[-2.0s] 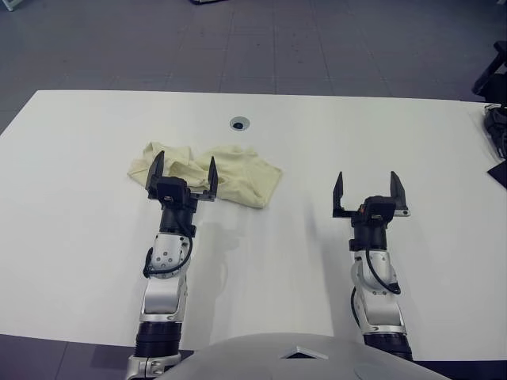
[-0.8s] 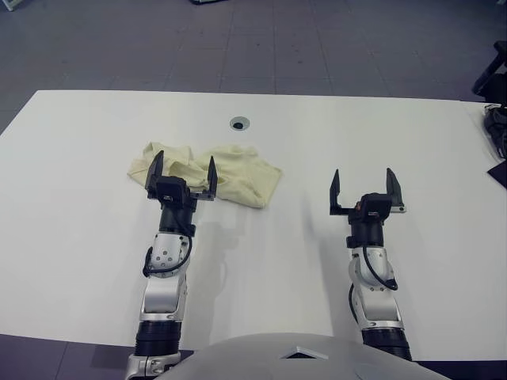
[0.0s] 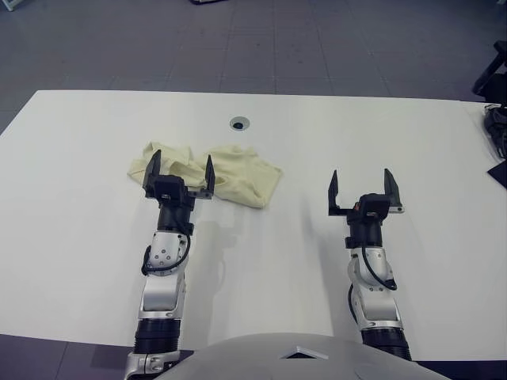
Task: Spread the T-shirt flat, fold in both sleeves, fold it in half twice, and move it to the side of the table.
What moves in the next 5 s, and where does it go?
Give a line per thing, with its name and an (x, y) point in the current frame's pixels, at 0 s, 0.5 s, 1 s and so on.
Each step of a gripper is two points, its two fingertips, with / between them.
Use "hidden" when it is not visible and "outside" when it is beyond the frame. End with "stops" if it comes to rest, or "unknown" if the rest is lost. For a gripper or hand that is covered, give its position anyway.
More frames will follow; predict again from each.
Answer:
pale yellow T-shirt: (211, 173) (211, 173) (211, 173) (211, 173) (211, 173) (212, 173) (227, 181) (250, 196) (252, 198) stops
left gripper: (160, 149)/(210, 154) (145, 139)/(197, 144) (130, 128)/(185, 133) (120, 122)/(177, 126) (131, 127)/(185, 130) (132, 127)/(186, 131) (81, 47)/(148, 77) (185, 171)/(198, 214) (222, 183)/(215, 224) (247, 199)/(228, 234) (244, 213)/(232, 231)
right gripper: (335, 169)/(386, 168) (295, 178)/(331, 167) (254, 186)/(277, 166) (223, 190)/(232, 165) (224, 187)/(228, 174) (225, 185)/(227, 181) (275, 199)/(274, 194) (303, 226)/(300, 221) (302, 233)/(299, 227) (299, 236)/(296, 230) (297, 237)/(294, 231)

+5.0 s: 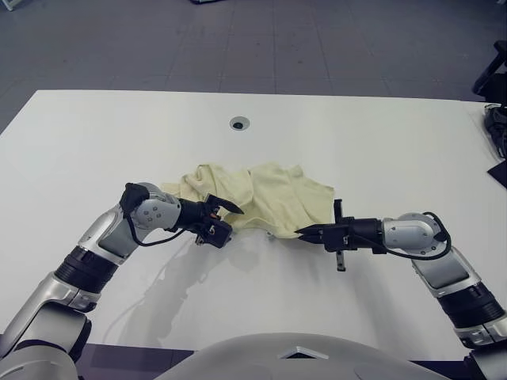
pale yellow T-shirt: (253, 199) (253, 199) (250, 191) (295, 89) (290, 52) (285, 156) (269, 206) (262, 231) (261, 236) stops
left gripper: (244, 213)/(232, 231) (240, 221)/(235, 226) (242, 179)/(239, 184) (261, 2)/(260, 8) (241, 0)/(239, 0) (233, 158)/(228, 165) (227, 243)/(223, 249) (223, 275)/(218, 285) (228, 257)/(217, 286) (216, 208)/(209, 251) (191, 162)/(191, 203)
right gripper: (297, 237)/(294, 231) (296, 236)/(293, 230) (301, 194)/(300, 187) (368, 34)/(371, 25) (377, 0)/(379, 0) (334, 135)/(330, 126) (310, 235)/(304, 229) (301, 280)/(295, 269) (308, 273)/(301, 244) (321, 248)/(316, 205) (331, 229)/(327, 186)

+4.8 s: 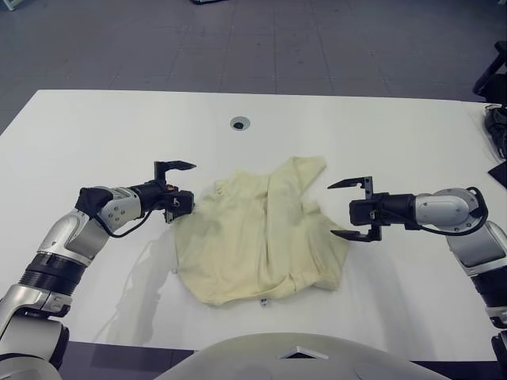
pale yellow T-shirt: (261, 237) (263, 239) (265, 240) (267, 238) (270, 258) (272, 272) (272, 272) (271, 272) (270, 272) stops
left gripper: (196, 165)/(195, 206) (183, 157)/(185, 198) (188, 168)/(189, 208) (181, 189)/(182, 229) (184, 215)/(182, 260) (195, 170)/(201, 216) (206, 163)/(211, 205) (204, 173)/(207, 214) (202, 168)/(204, 208) (206, 152)/(207, 191) (208, 144)/(209, 183)
right gripper: (330, 231)/(327, 188) (331, 225)/(328, 184) (331, 222)/(328, 182) (349, 233)/(346, 191) (357, 252)/(351, 206) (332, 215)/(333, 170) (315, 201)/(317, 160) (305, 199)/(306, 158) (309, 211)/(305, 171) (316, 213)/(311, 173) (309, 218)/(305, 178)

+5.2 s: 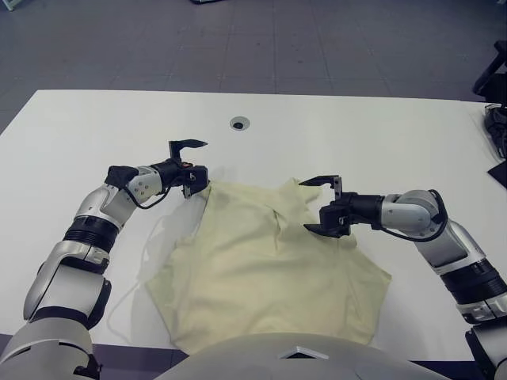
pale yellow T-shirt: (268, 269) (268, 268) (268, 269) (268, 269) (269, 269) (271, 267) (278, 259) (280, 257) stops
left gripper: (208, 143)/(209, 182) (205, 139)/(207, 177) (202, 136)/(205, 175) (203, 137)/(207, 176) (206, 139)/(208, 178) (212, 140)/(212, 179) (221, 133)/(221, 171) (225, 117)/(228, 157) (229, 99)/(235, 142) (244, 125)/(242, 163) (249, 128)/(246, 164)
right gripper: (303, 225)/(299, 184) (314, 230)/(308, 189) (326, 270)/(310, 225) (298, 223)/(295, 176) (278, 185)/(282, 139) (285, 184)/(278, 146) (297, 166)/(294, 129) (297, 153)/(303, 115) (293, 143)/(309, 103) (295, 144)/(312, 105) (295, 147)/(312, 109)

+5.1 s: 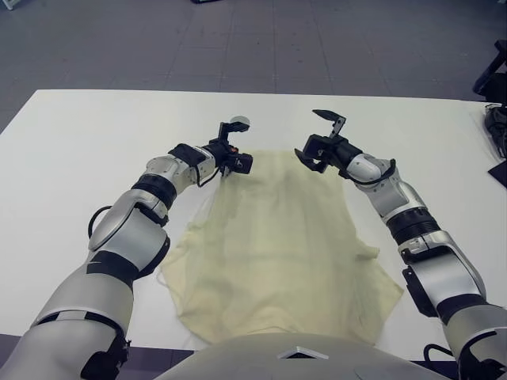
pale yellow T-shirt: (280, 253) (280, 252) (278, 251) (273, 244) (274, 227) stops
left gripper: (250, 127)/(246, 163) (223, 88)/(238, 129) (194, 63)/(229, 104) (164, 88)/(218, 116) (160, 100)/(212, 124) (119, 149)/(175, 152) (150, 241)/(184, 224) (155, 241)/(181, 228) (169, 241)/(182, 234) (169, 239)/(175, 236) (172, 225)/(178, 222)
right gripper: (295, 148)/(312, 110) (294, 148)/(313, 110) (290, 157)/(307, 120) (276, 189)/(282, 152) (281, 165)/(299, 130) (325, 101)/(379, 74) (336, 90)/(393, 62) (333, 91)/(390, 63) (326, 95)/(382, 65) (321, 100)/(375, 71) (316, 104)/(367, 76)

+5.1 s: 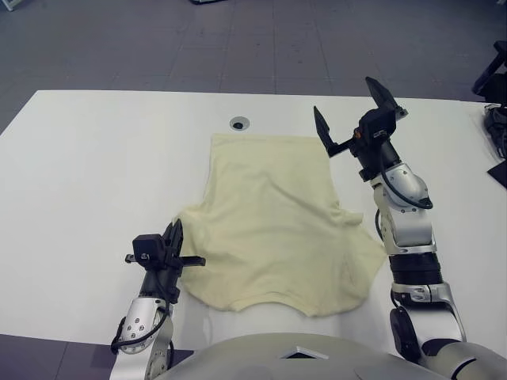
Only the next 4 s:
left gripper: (173, 222)/(179, 218) (200, 219)/(206, 218) (220, 227)/(226, 229) (228, 237)/(233, 241) (217, 224)/(226, 231) (147, 171)/(178, 175) (77, 119)/(129, 120) (81, 114)/(138, 120) (90, 119)/(147, 127)
right gripper: (314, 105)/(366, 77) (310, 110)/(360, 82) (307, 114)/(355, 88) (306, 117)/(353, 91) (313, 127)/(357, 101) (353, 167)/(382, 142) (392, 207)/(408, 183) (389, 241)/(399, 214) (383, 256)/(388, 236)

